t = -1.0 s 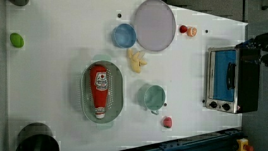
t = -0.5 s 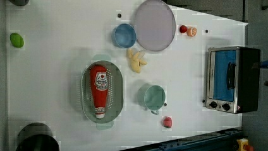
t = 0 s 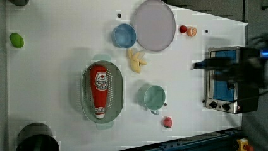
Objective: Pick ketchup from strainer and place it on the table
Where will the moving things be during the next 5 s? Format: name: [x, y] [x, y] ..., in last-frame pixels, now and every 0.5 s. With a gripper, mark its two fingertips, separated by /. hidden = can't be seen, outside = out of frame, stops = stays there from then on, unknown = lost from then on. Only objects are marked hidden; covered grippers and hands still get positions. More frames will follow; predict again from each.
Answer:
red ketchup bottle: [99, 89] [99, 89] [99, 89] [99, 89] [101, 89] [108, 87] [115, 86] [142, 71] [164, 61] [172, 65] [180, 70]
robot gripper: [192, 67]/[212, 77] [149, 89]/[159, 96] [116, 93]/[128, 96] [101, 90]/[114, 92] [95, 86]/[108, 87] [102, 85]/[115, 87] [108, 85]/[123, 86] [136, 70]/[150, 72] [159, 60]/[172, 63] [167, 64]/[179, 67] [175, 68]/[186, 71]

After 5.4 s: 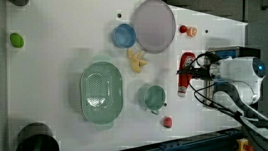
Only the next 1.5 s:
red ketchup bottle: [186, 73] [173, 76] stops
robot gripper: [180, 71]/[191, 73] [174, 73]/[188, 79] [200, 57]/[212, 68] [218, 45]/[229, 60]

